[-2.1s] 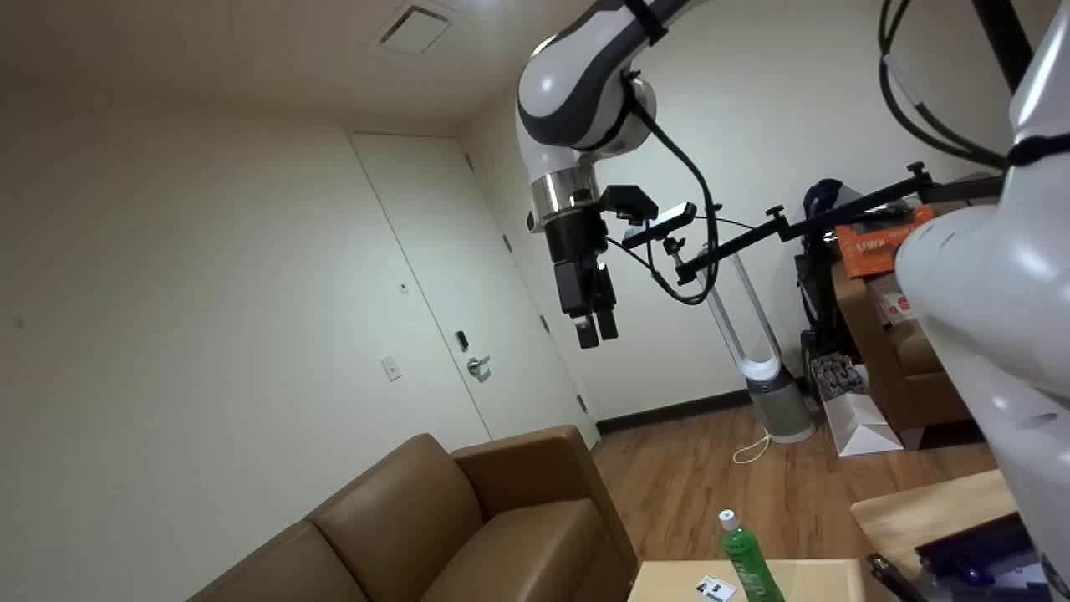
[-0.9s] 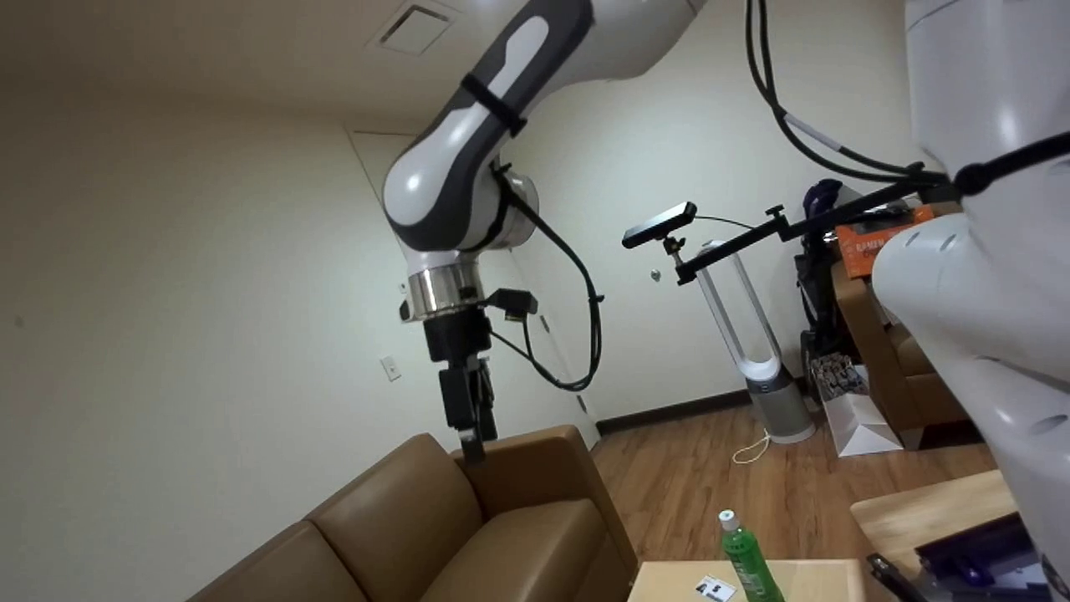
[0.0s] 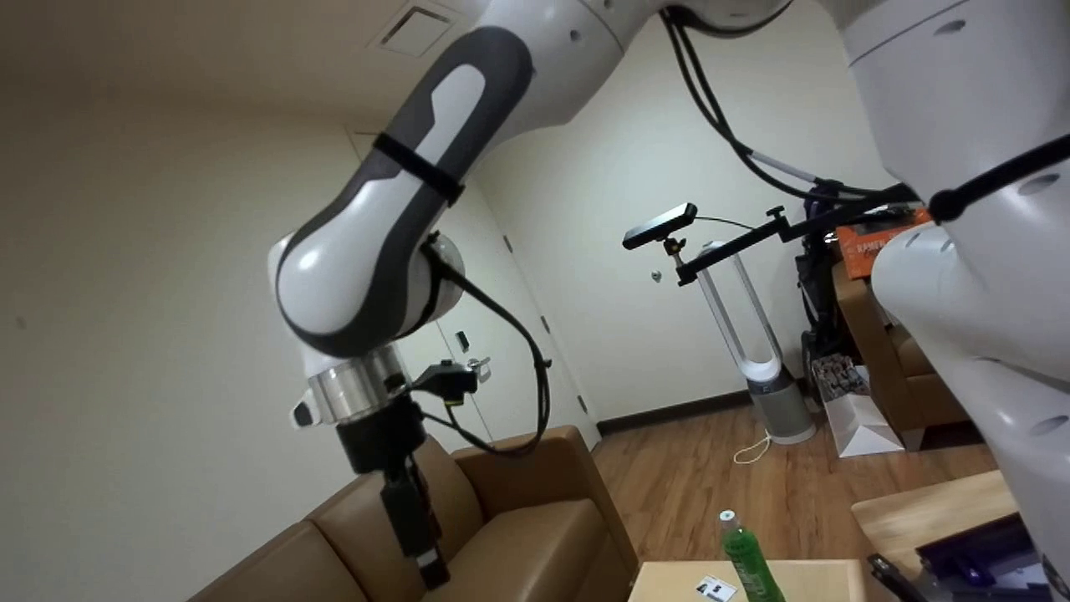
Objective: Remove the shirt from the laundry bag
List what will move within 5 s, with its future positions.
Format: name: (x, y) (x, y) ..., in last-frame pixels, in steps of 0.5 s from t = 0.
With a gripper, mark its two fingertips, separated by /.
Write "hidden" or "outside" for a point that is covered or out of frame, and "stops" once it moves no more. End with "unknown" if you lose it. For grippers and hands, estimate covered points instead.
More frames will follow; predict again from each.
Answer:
gripper: (436, 537)/(440, 578) outside outside outside outside outside outside outside outside outside outside

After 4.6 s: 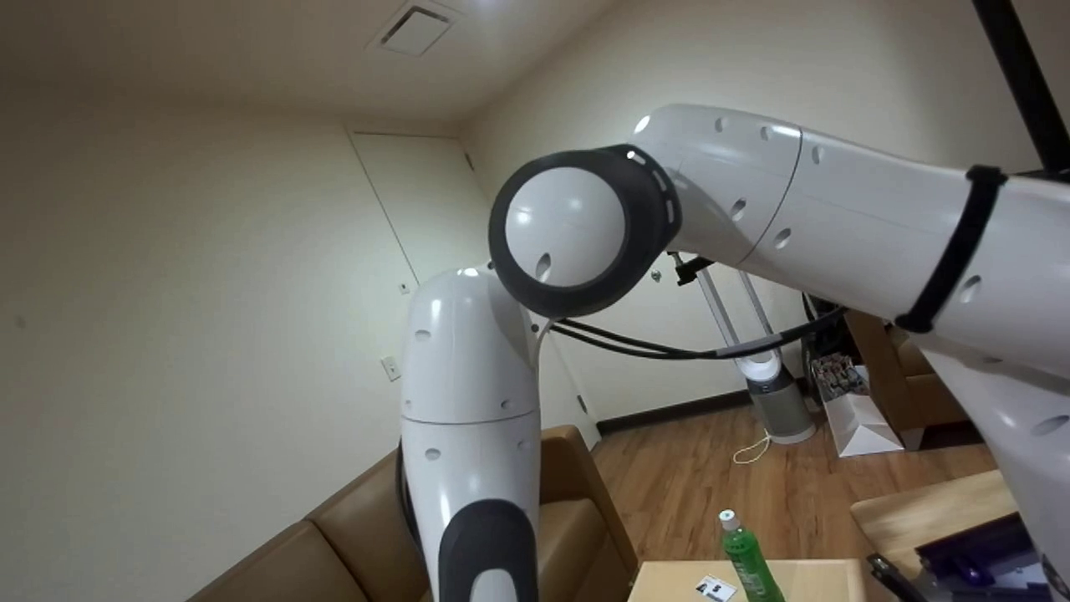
plaid shirt: hidden hidden hidden hidden hidden (406, 561) (428, 495) (482, 470) (547, 466) (595, 469) (614, 486)
gripper: outside outside outside outside outside (351, 528)/(352, 541) (421, 357)/(419, 366) (473, 320)/(470, 329) (535, 266)/(529, 273) (608, 320)/(603, 327) (608, 322)/(603, 328)

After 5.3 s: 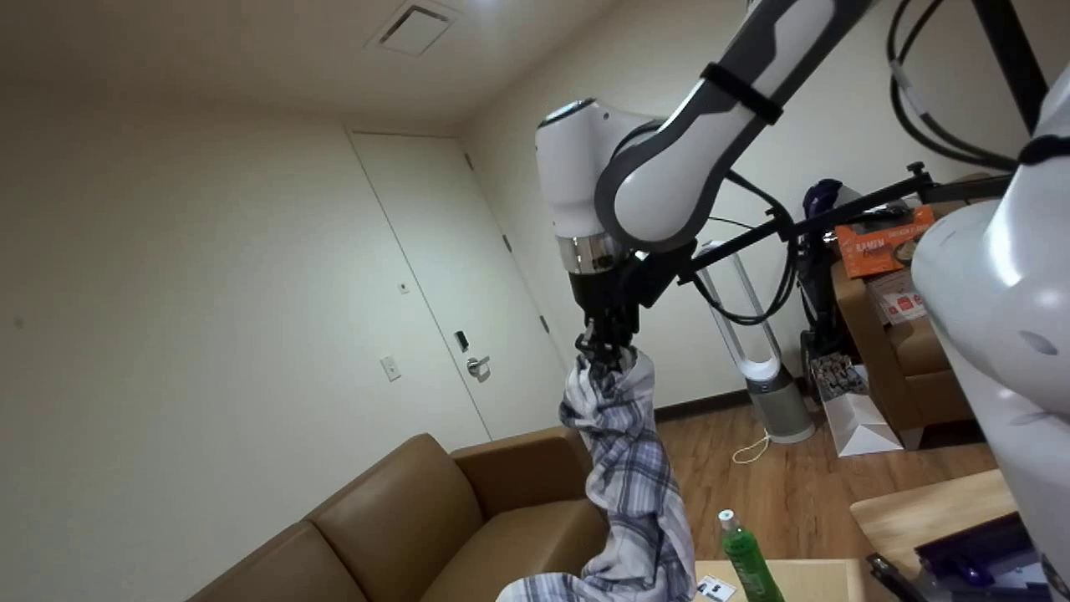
plaid shirt: (632, 498) (640, 522) (647, 545) (654, 565) (655, 573) (653, 580) (616, 589) (552, 599) stops
gripper: (622, 368)/(617, 374) (653, 453)/(649, 461) (655, 481)/(652, 489) (662, 529)/(657, 538) (660, 556)/(656, 564) (656, 576)/(653, 584) (644, 523)/(637, 540) (626, 417)/(612, 440) (605, 404)/(594, 427) (573, 474)/(571, 505) (574, 472)/(572, 503)

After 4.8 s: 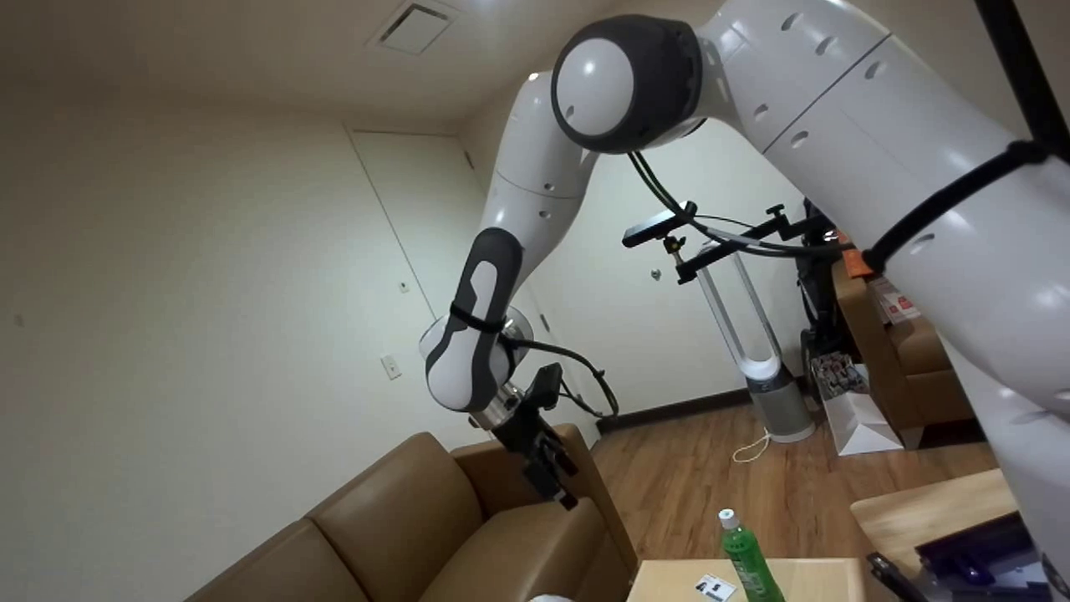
gripper: (575, 474)/(574, 505) (540, 470)/(529, 504) (489, 520)/(480, 565) (487, 537)/(490, 586) outside outside outside outside outside outside outside

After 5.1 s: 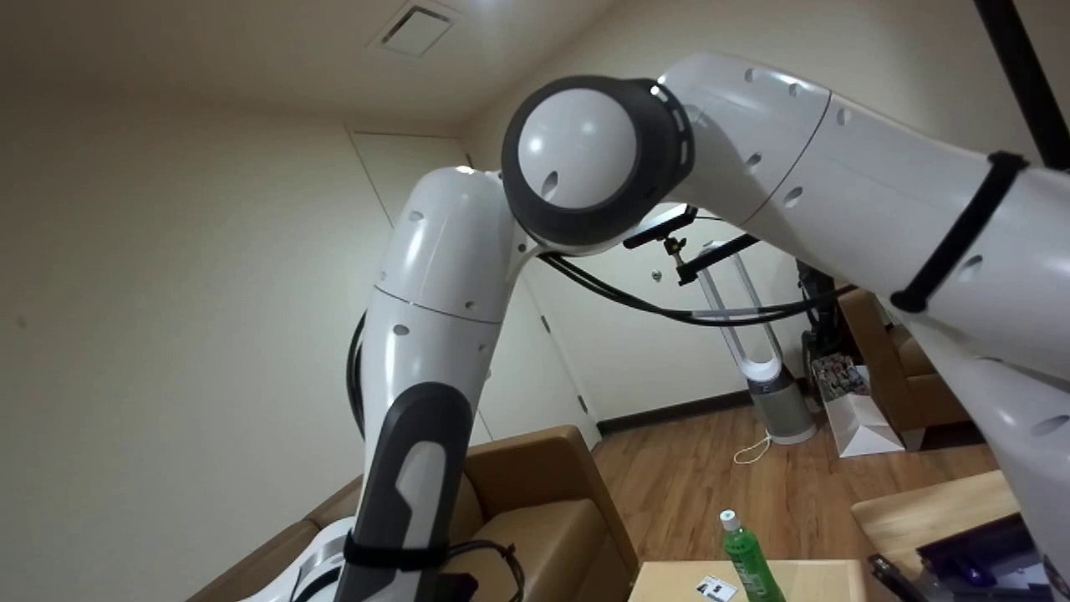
plaid shirt: hidden hidden (553, 600) (516, 588) (538, 573) (576, 558) (631, 590) hidden hidden hidden hidden
gripper: outside outside outside outside (483, 523)/(484, 524) (552, 515)/(552, 516) outside outside outside outside outside

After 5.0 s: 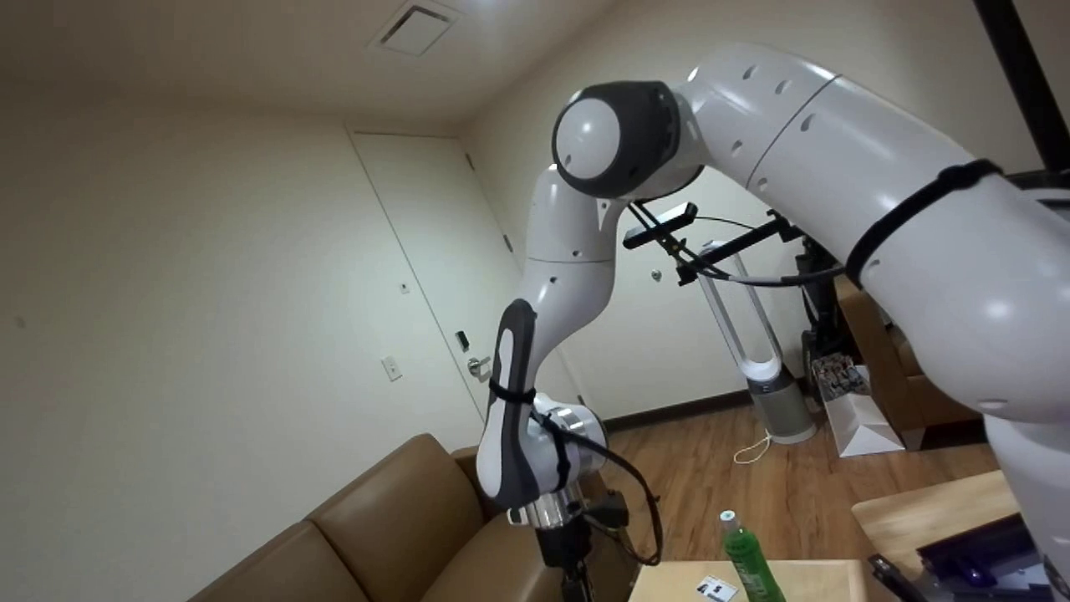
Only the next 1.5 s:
gripper: outside (552, 548)/(556, 573) (514, 491)/(517, 521) (531, 495)/(514, 533)

